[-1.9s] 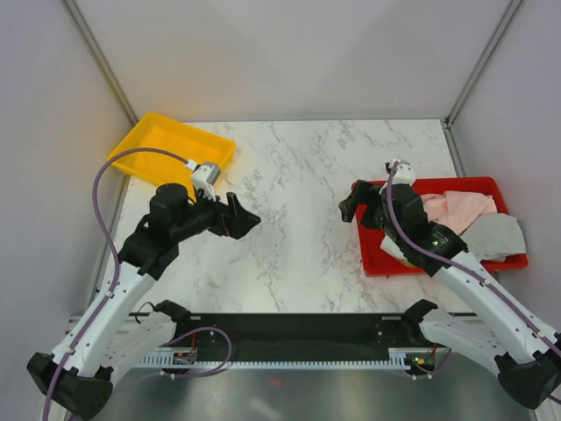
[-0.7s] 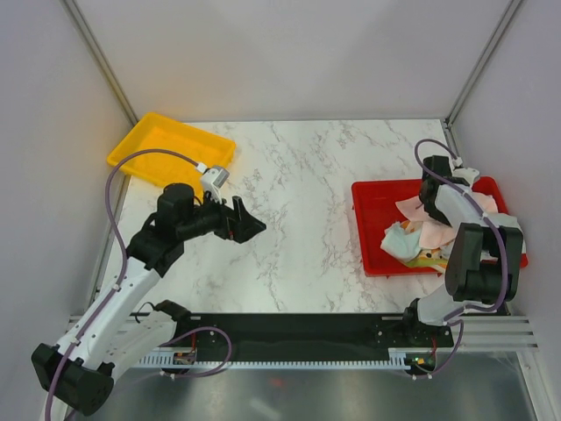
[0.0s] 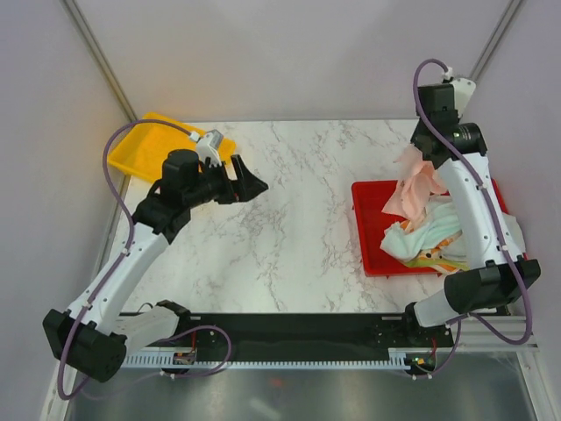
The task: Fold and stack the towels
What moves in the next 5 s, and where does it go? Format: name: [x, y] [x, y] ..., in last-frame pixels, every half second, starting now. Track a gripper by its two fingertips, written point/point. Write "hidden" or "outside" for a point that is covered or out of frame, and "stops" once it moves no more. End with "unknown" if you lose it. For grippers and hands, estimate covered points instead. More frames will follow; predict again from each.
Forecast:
pink towel: [417, 184] [341, 201] [275, 147] [275, 228] [276, 233] [283, 241] [292, 252] [297, 256] [297, 252] stops
robot's left gripper: [244, 186]/[265, 184] [225, 191]/[246, 181] [218, 174]/[239, 164] [221, 219]/[241, 210] [202, 235]/[221, 220] [209, 239]/[224, 224] [219, 228]/[223, 224] [229, 230]/[241, 220] [238, 220]/[249, 212] [243, 217]/[248, 214] [248, 214]/[250, 212]
robot's right gripper: [429, 139]/[429, 139] [302, 177]/[302, 177] [286, 136]/[286, 136] [310, 271]/[313, 270] [266, 172]/[280, 168] [257, 177]/[267, 174] [278, 192]/[278, 192] [301, 213]/[309, 212] [298, 197]/[307, 195] [297, 184]/[309, 181] [295, 181]/[308, 178]

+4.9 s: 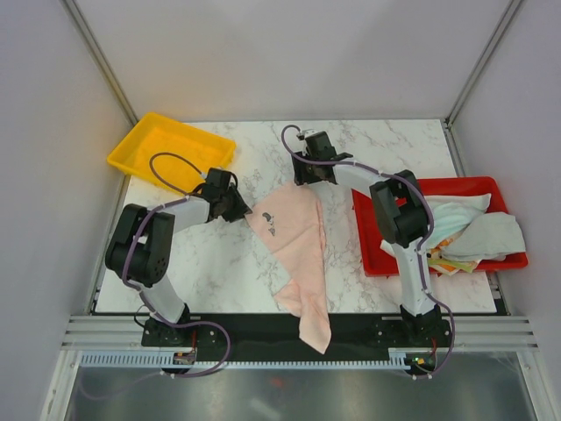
pink towel: [296, 251] [296, 251] [296, 251] [301, 250] [302, 254] [303, 236] [311, 199] [313, 220] [291, 214] [282, 176] [284, 187]
robot's left gripper: [246, 215]/[251, 212] [251, 212]/[251, 212] [252, 211]/[252, 211] [259, 201]/[259, 201] [267, 214]/[267, 214] [269, 173]/[269, 173] [255, 170]/[255, 170] [255, 153]/[255, 153] [255, 125]/[255, 125] [265, 105]/[265, 105] [255, 131]/[255, 131]
robot's right gripper: [296, 181]/[309, 178] [294, 179]/[303, 176] [299, 180]/[299, 180] [317, 183]/[317, 183] [314, 201]/[314, 201] [324, 170]/[324, 170] [389, 153]/[389, 153] [374, 137]/[374, 137] [318, 124]/[318, 124] [323, 108]/[323, 108] [323, 144]/[323, 144]

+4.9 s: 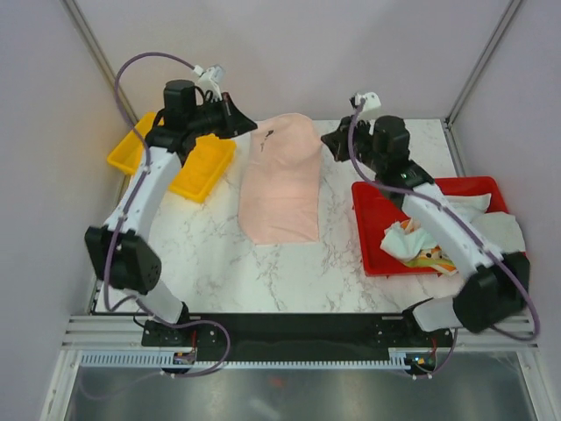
pink towel: [281, 182] [303, 221] [275, 235] [286, 198] [286, 213] [286, 222] [286, 225] [286, 226] stops
robot's left gripper: [256, 125]/[256, 125] [231, 167]/[231, 167] [252, 132]/[252, 132] [261, 120]/[261, 120] [256, 161]/[256, 161] [257, 202]/[257, 202] [249, 217]/[249, 217] [248, 226]/[248, 226] [249, 239]/[249, 239] [245, 247]/[252, 246] [244, 224]/[258, 223]
robot's right gripper: [323, 137]/[323, 137] [368, 170]/[368, 170] [319, 130]/[319, 130] [323, 122]/[323, 122] [324, 148]/[324, 148] [325, 199]/[325, 199] [326, 218]/[326, 218] [327, 224]/[327, 224] [325, 235]/[325, 235] [327, 244]/[327, 244] [325, 233]/[330, 232]

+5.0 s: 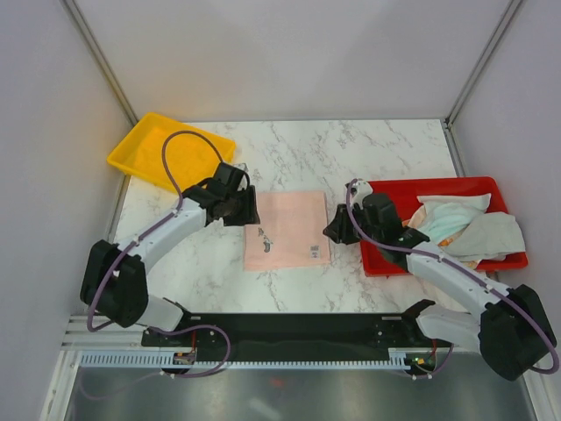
pink towel: [287, 230] [287, 230] [287, 230] [287, 230] [287, 230] [287, 230] [287, 230] [287, 231] [287, 232] [287, 232] [279, 239]
robot's left gripper: [245, 223]/[259, 221] [248, 200]/[258, 198] [251, 195]/[256, 194] [243, 192]/[252, 189] [241, 247]/[247, 245] [245, 249]/[250, 247] [245, 255]/[251, 253] [247, 256]/[247, 256] [247, 253]/[247, 253] [248, 248]/[248, 248] [244, 258]/[244, 258]
robot's right gripper: [324, 232]/[329, 231] [321, 249]/[324, 249] [322, 253]/[323, 252] [321, 250]/[323, 250] [325, 245]/[328, 245] [328, 248]/[332, 248] [328, 249]/[332, 249] [327, 258]/[332, 259] [329, 258]/[329, 258] stops

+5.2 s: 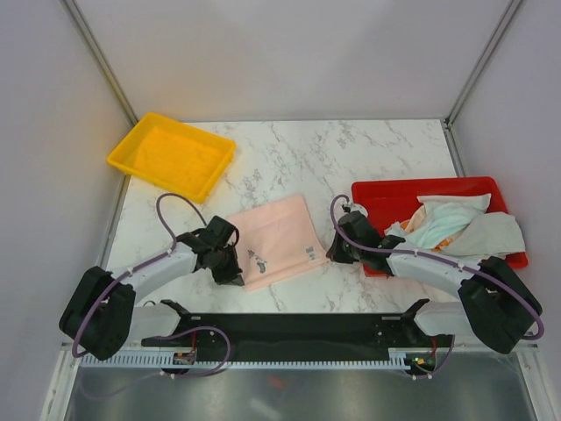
pink towel: [275, 242] [275, 242] [276, 242] [277, 242] [278, 239] [284, 229] [283, 221] stops
robot's left gripper: [242, 282]/[242, 282] [246, 280]/[246, 280] [243, 248]/[256, 243] [230, 225]/[235, 222] [229, 222]/[234, 220] [241, 208]/[247, 206] [247, 182]/[255, 180] [257, 180]/[263, 178] [257, 181]/[265, 179] [251, 166]/[265, 166] [252, 176]/[262, 177]
robot's right gripper: [328, 254]/[328, 254] [328, 254]/[328, 254] [324, 242]/[331, 243] [292, 195]/[293, 195] [303, 198]/[304, 198] [318, 194]/[319, 194] [311, 178]/[311, 178] [318, 189]/[318, 189] [318, 188]/[320, 188] [317, 181]/[325, 179] [325, 186]/[331, 185]

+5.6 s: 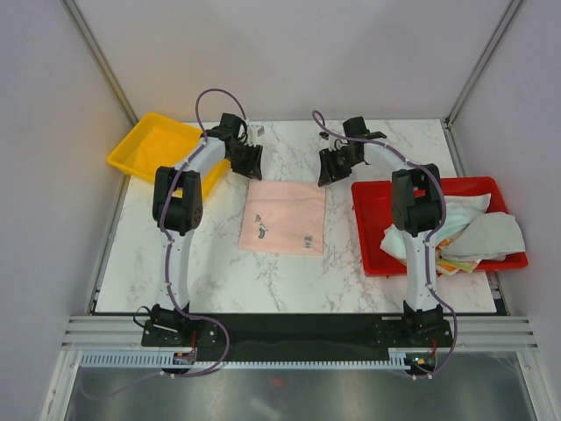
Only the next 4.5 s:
pink towel: [283, 218] [283, 218] [283, 217] [283, 217] [283, 219] [282, 226] [281, 232] stops
robot's left gripper: [253, 177]/[261, 179] [252, 178]/[260, 180] [254, 181]/[254, 181] [252, 173]/[252, 173] [247, 183]/[247, 183] [242, 210]/[242, 210] [243, 225]/[243, 225] [239, 230]/[243, 231] [240, 223]/[250, 222] [240, 236]/[249, 234]
robot's right gripper: [320, 185]/[326, 183] [321, 187]/[323, 186] [322, 187]/[322, 187] [326, 180]/[326, 180] [323, 196]/[323, 196] [320, 225]/[320, 225] [322, 239]/[322, 239] [321, 245]/[321, 245] [313, 235]/[317, 234] [318, 251]/[321, 251]

